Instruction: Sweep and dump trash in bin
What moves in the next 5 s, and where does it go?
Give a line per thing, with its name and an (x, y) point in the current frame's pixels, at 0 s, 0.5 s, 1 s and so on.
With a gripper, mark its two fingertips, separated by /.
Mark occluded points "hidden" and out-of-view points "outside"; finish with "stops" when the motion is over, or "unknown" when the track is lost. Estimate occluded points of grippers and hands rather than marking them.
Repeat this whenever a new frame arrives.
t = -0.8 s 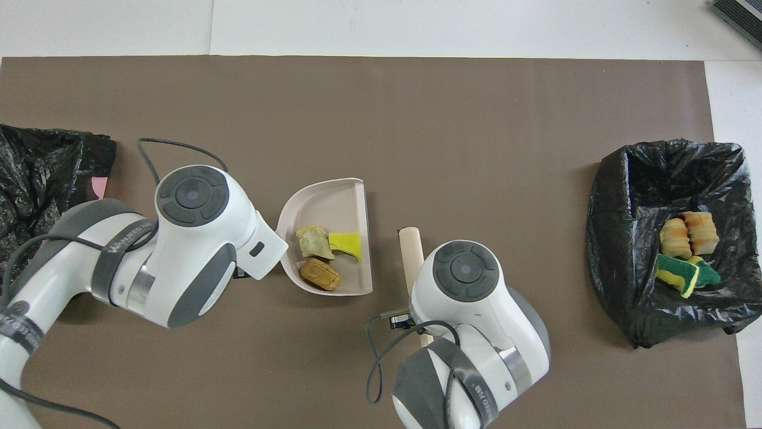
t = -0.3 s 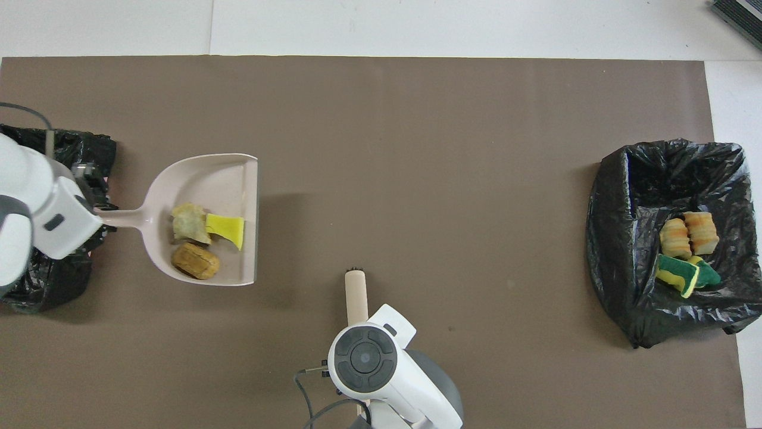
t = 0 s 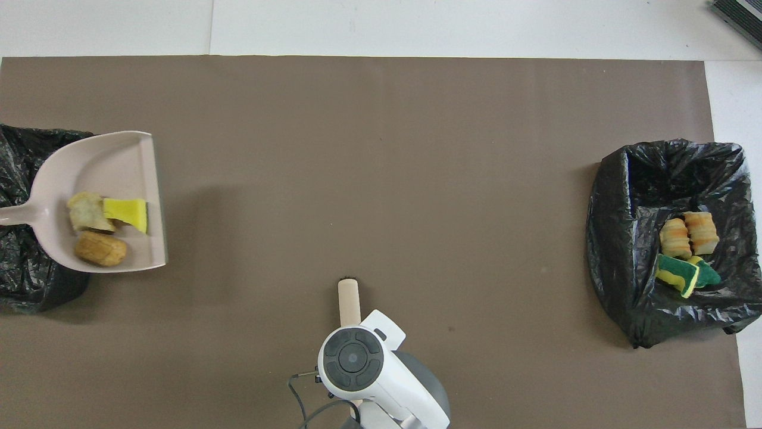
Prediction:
beige dustpan: (93, 204) hidden hidden hidden hidden (70, 178) (185, 153) (291, 146) (342, 150) (352, 157) (352, 157)
yellow sponge piece: (126, 213) (12, 212) hidden hidden hidden hidden hidden hidden hidden hidden hidden
pale bread piece: (89, 212) hidden hidden (4, 208) (7, 201) hidden hidden (7, 201) stops
brown bread piece: (101, 249) hidden hidden hidden (1, 238) hidden hidden (1, 238) stops
robot's left gripper: outside outside outside outside outside outside (130, 209)/(116, 197) (280, 209)/(264, 207) (340, 204)/(325, 204) (355, 210)/(331, 208) (339, 196)/(291, 192)
robot's right gripper: (363, 371)/(351, 372) (369, 368)/(344, 369) (389, 351)/(340, 351) (448, 306)/(393, 311) (529, 257)/(473, 266) (582, 229)/(524, 237) (707, 202)/(644, 207) (758, 214)/(689, 216) stops

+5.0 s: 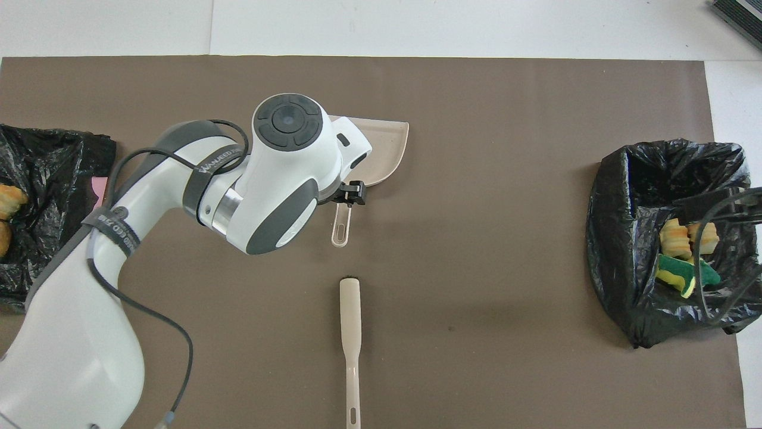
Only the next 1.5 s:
robot's left gripper: (344, 199)/(297, 194) (248, 179)/(192, 173) (104, 191)/(37, 179) (46, 207)/outside

